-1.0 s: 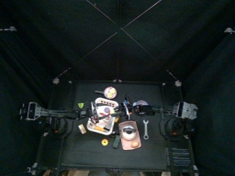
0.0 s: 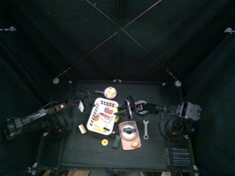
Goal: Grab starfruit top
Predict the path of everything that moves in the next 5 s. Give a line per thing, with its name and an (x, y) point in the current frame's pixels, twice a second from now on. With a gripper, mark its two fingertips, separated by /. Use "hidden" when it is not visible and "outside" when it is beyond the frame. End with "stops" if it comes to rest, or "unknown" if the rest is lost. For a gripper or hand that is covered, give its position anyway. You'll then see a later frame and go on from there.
robot's left gripper: (92, 99)/(95, 105) (85, 96)/(90, 101) (79, 102)/(86, 104) (78, 105)/(85, 107) (79, 105)/(87, 107) stops

